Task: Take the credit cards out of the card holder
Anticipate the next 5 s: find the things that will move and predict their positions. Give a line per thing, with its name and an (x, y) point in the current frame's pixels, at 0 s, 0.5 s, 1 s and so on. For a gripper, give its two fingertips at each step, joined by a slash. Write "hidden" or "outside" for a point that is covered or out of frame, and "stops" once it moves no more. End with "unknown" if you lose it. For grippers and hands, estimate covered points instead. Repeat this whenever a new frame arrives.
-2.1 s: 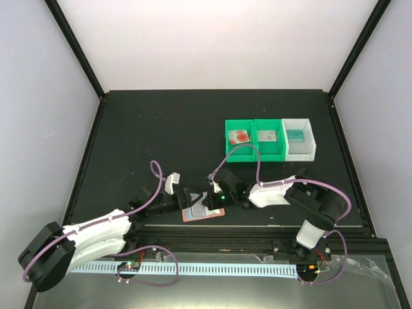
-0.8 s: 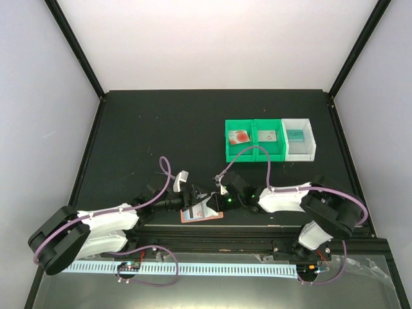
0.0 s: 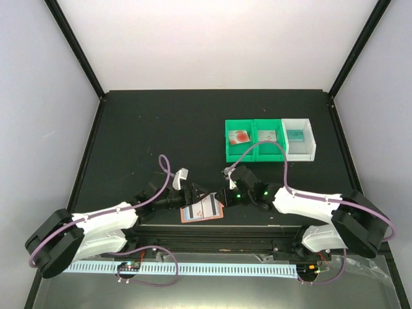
pale floral credit card: (209, 206) (209, 206) (209, 206) (209, 206) (208, 206) (207, 206) (204, 205) (200, 202) (197, 196) (198, 188) (201, 184)
left gripper: (211, 193)/(209, 191) (211, 196)/(209, 193) (211, 198)/(208, 194) (209, 198)/(207, 195) (209, 197)/(207, 195) (207, 200)/(205, 197) (204, 201)/(203, 199) (199, 198)/(199, 196) (196, 193)/(196, 191) (196, 187)/(195, 184) (199, 185)/(198, 182)
right gripper: (214, 195)/(215, 198) (214, 198)/(214, 201) (213, 201)/(214, 204) (213, 201)/(214, 204) (213, 201)/(214, 204) (213, 202)/(213, 205) (212, 202)/(213, 205) (213, 202)/(214, 205) (212, 197)/(213, 200) (212, 183)/(213, 188) (210, 173)/(212, 179)

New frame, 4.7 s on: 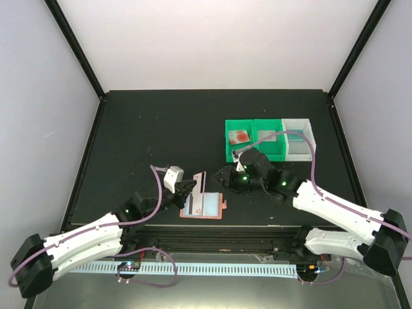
pale floral credit card: (199, 183) (203, 185) (203, 185) (201, 181) (206, 176) (217, 171) (244, 130) (264, 125) (267, 130) stops
left gripper: (196, 183)/(196, 181) (201, 185)/(200, 183) (202, 187)/(200, 184) (203, 187)/(197, 182) (199, 196)/(198, 183) (192, 211)/(201, 188) (195, 193)/(198, 186) (195, 193)/(196, 189) (194, 192)/(195, 187) (192, 191)/(194, 186) (192, 188)/(194, 183)
right gripper: (212, 176)/(213, 181) (209, 171)/(212, 178) (205, 176)/(209, 182) (203, 178)/(205, 182) (210, 174)/(211, 177) (222, 169)/(223, 171) (248, 130)/(249, 132) (266, 122)/(267, 125) (266, 125)/(267, 128) (262, 127)/(263, 130) (260, 127)/(262, 129)

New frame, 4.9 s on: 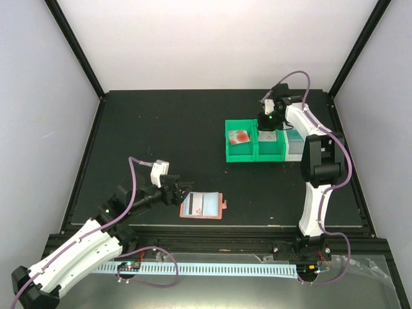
left gripper: (192, 188)/(194, 183) (192, 188)/(194, 183) (191, 187)/(193, 182) (191, 185)/(194, 180) (192, 192)/(192, 189) (192, 198)/(191, 196) (192, 203)/(191, 201) (191, 206)/(190, 203) stops
right gripper: (259, 127)/(261, 129) (260, 125)/(263, 127) (260, 121)/(263, 126) (264, 114)/(265, 120) (253, 127)/(254, 131) (229, 158)/(229, 161) (214, 187)/(214, 190) (206, 200)/(206, 203) (202, 200)/(203, 203) stops

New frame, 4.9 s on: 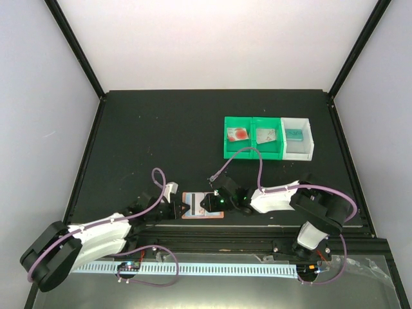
right gripper: (200, 203)/(200, 205) (201, 203)/(201, 205) (202, 202)/(202, 205) (204, 201)/(204, 204) (207, 200)/(207, 202) (210, 200)/(210, 202) (209, 200)/(209, 203) (207, 201)/(207, 203) (205, 200)/(205, 203) (208, 200)/(208, 202) (209, 199)/(210, 201)

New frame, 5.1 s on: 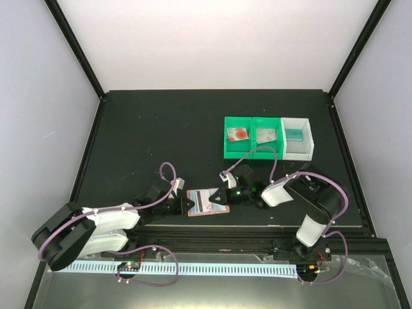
pale floral credit card: (205, 201) (207, 200) (212, 198) (217, 194) (220, 184) (209, 185) (200, 188) (200, 192) stops
left gripper: (194, 205)/(194, 202) (196, 205)/(196, 202) (195, 205)/(194, 202) (195, 203)/(194, 201) (198, 195)/(197, 192) (193, 188)/(194, 183) (189, 191)/(189, 184) (190, 192)/(190, 186) (190, 192)/(190, 189) (190, 192)/(190, 189) (191, 195)/(191, 192)
right gripper: (209, 198)/(209, 201) (209, 197)/(209, 200) (214, 195)/(214, 198) (219, 192)/(219, 194) (223, 182)/(223, 185) (214, 185)/(215, 187) (205, 188)/(206, 190) (204, 193)/(205, 196) (203, 195)/(203, 199) (209, 195)/(207, 202) (213, 190)/(207, 198)

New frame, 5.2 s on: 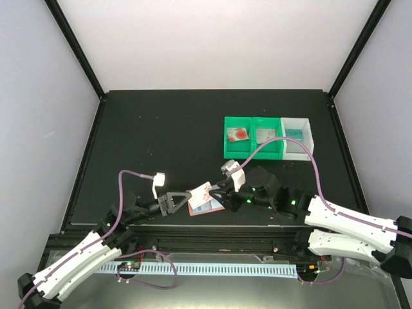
pale floral credit card: (200, 195) (200, 196) (201, 190) (231, 151) (254, 132) (268, 129) (264, 131) (264, 132) (265, 134) (266, 136) hidden
right gripper: (216, 184)/(209, 192) (212, 191)/(210, 194) (213, 189)/(213, 192) (239, 152)/(240, 155) (259, 133)/(260, 136) (271, 128)/(271, 131) (265, 129)/(265, 132) (263, 130)/(263, 133) (264, 128)/(264, 132) (266, 121)/(266, 128) (253, 134)/(255, 139)

